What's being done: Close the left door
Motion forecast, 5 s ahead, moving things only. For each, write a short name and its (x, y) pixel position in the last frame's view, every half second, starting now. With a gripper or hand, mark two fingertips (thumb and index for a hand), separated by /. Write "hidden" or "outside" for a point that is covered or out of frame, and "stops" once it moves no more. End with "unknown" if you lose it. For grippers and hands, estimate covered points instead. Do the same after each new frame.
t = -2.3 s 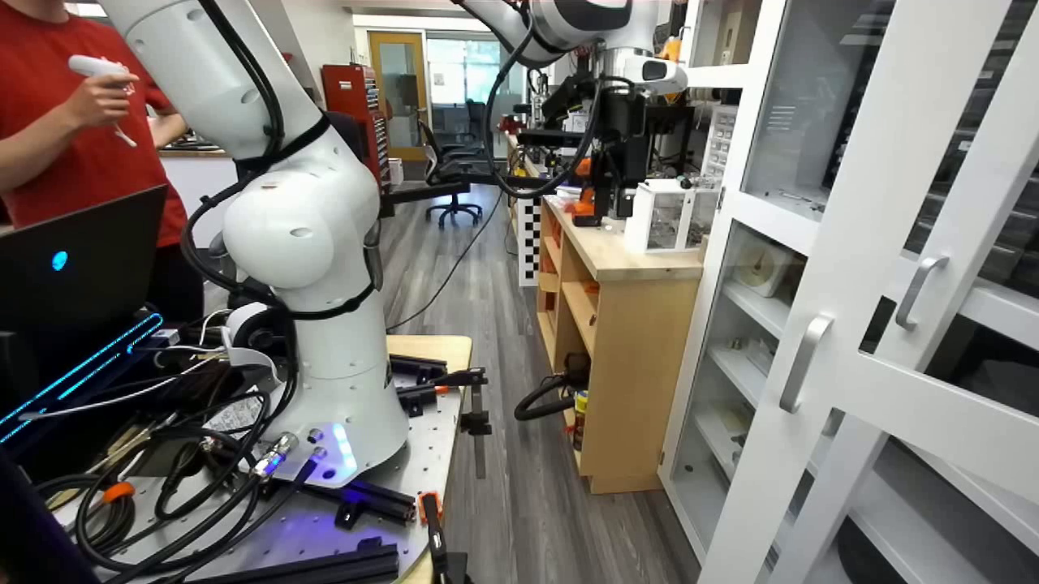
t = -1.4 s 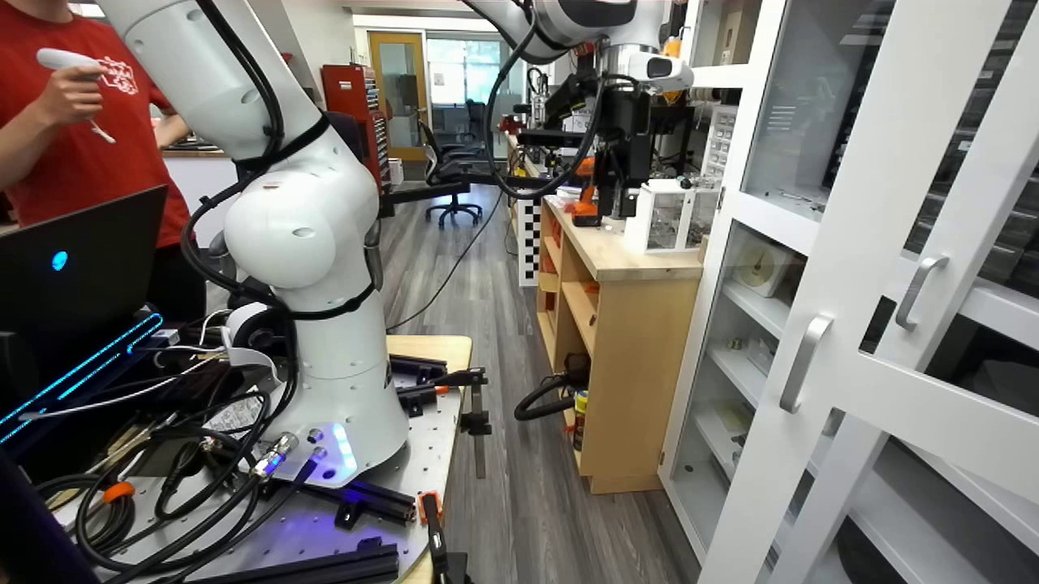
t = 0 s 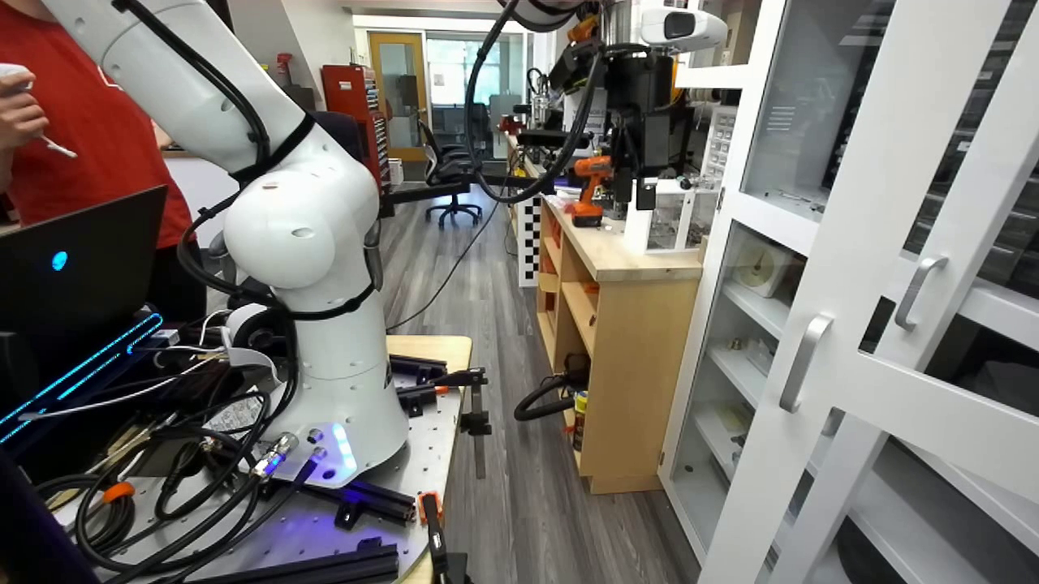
human hand: (19, 75)/(32, 83) (0, 88)/(9, 97) (10, 99)/(20, 107) (8, 116)/(17, 124) (2, 131)/(10, 137) (6, 134)/(19, 135) (10, 142)/(27, 139) (5, 157)/(18, 154) (0, 178)/(8, 178) (3, 196)/(16, 197) (11, 194)/(32, 194)
gripper: (647, 208)/(626, 202) (652, 211)/(631, 200) (672, 226)/(650, 208) (701, 240)/(671, 219) (731, 251)/(691, 226) (758, 254)/(707, 226) (780, 274)/(720, 243) (796, 306)/(728, 270) (811, 315)/(737, 278) (815, 344)/(737, 301) (818, 340)/(734, 300)

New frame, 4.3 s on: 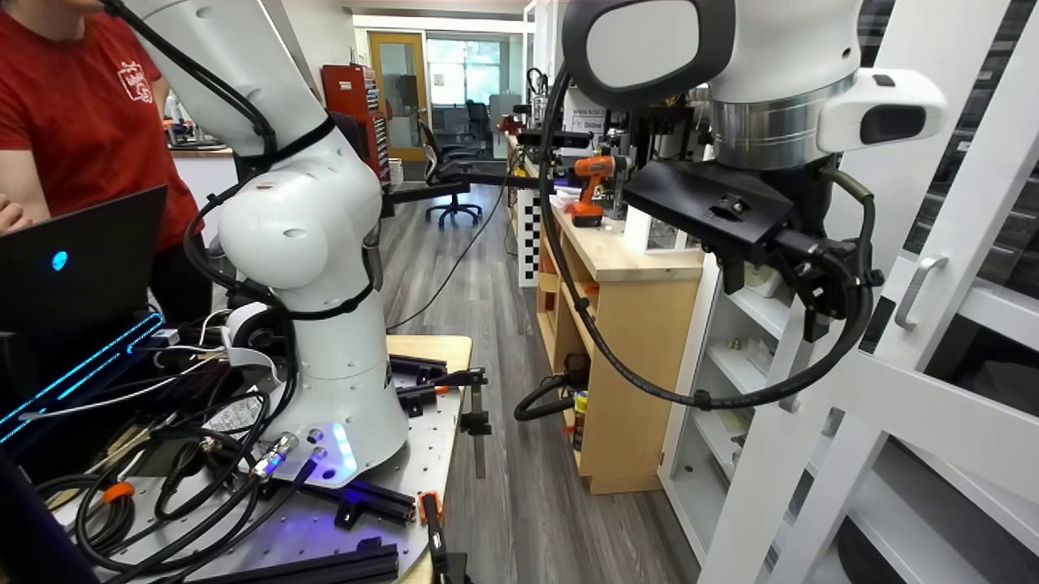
human hand: (0, 196)/(8, 198) (7, 195)/(24, 195) (18, 193)/(40, 192) (30, 192)/(55, 189) (58, 198)/(84, 195) (59, 207)/(82, 207) (60, 170)/(87, 165) (94, 105)/(123, 102) (107, 85)/(136, 82) (107, 92)/(135, 88) (103, 82)/(132, 74)
gripper: (813, 335)/(737, 293) (817, 342)/(736, 301) (806, 341)/(731, 306) (779, 343)/(739, 325) (800, 365)/(720, 330) (800, 363)/(709, 327) (792, 364)/(702, 327) (785, 367)/(697, 328) (785, 366)/(697, 328) (813, 369)/(717, 331) (948, 478)/(816, 424)

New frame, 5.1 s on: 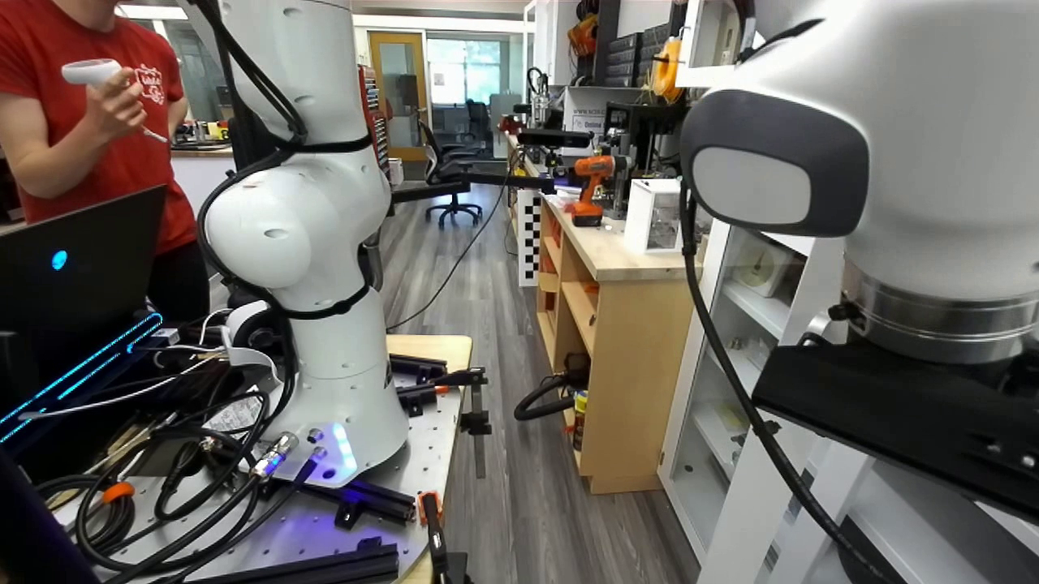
human hand: (102, 79)/(132, 71) (101, 78)/(130, 72) (104, 79)/(136, 75) (96, 71)/(129, 66) (88, 62)/(121, 57) (82, 54)/(114, 49) (91, 56)/(122, 51) (92, 54)/(120, 49) (91, 49)/(120, 45) (112, 52)/(140, 47) (140, 58)/(165, 52)
gripper: (959, 487)/(825, 432) (979, 500)/(841, 444) (978, 500)/(840, 444) (973, 498)/(836, 444) (970, 476)/(830, 419) (901, 434)/(788, 375) (852, 410)/(760, 352) (821, 388)/(755, 346) (807, 380)/(780, 364) (807, 377)/(789, 368) (817, 368)/(800, 361)

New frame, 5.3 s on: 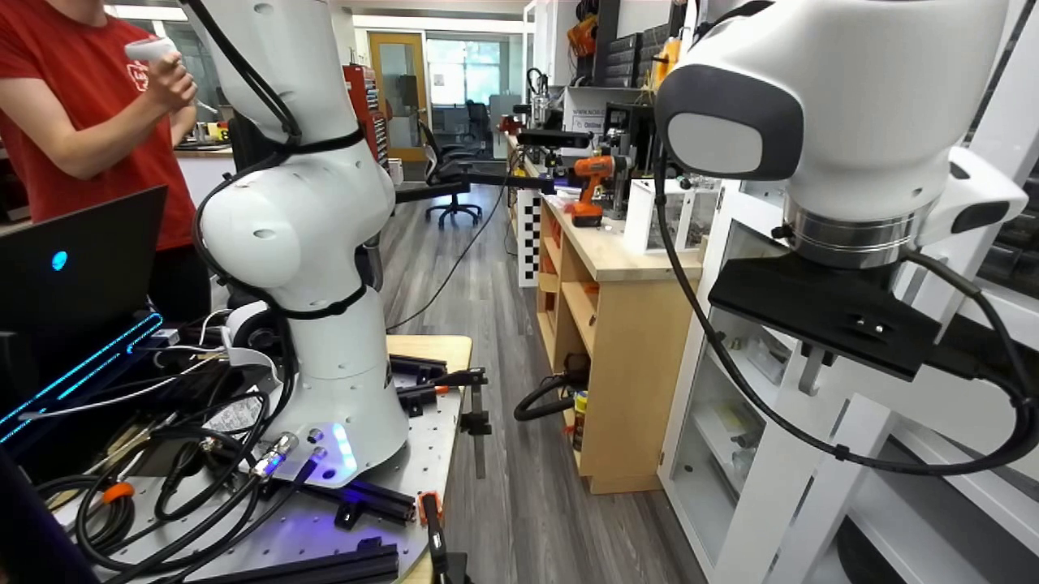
white glass-panel cabinet door: (930, 341) (938, 351) (947, 366) (959, 386) (970, 408) (976, 420) stops
human hand: (154, 62)/(179, 55) (188, 68)/(208, 62) (225, 80)/(244, 74) (254, 88)/(274, 83) (271, 93)/(292, 89) (274, 93)/(295, 88) (259, 87)/(281, 80) (215, 71)/(238, 63) (177, 56)/(203, 49) (154, 45)/(181, 39) (140, 39)/(167, 32)
gripper: (826, 361)/(810, 355) (845, 350)/(829, 344) (873, 338)/(858, 332) (909, 328)/(894, 323) (945, 323)/(929, 317) (975, 320)/(960, 315) (978, 344)/(942, 331) (1006, 391)/(921, 366) (998, 405)/(900, 375) (985, 393)/(885, 362) unknown

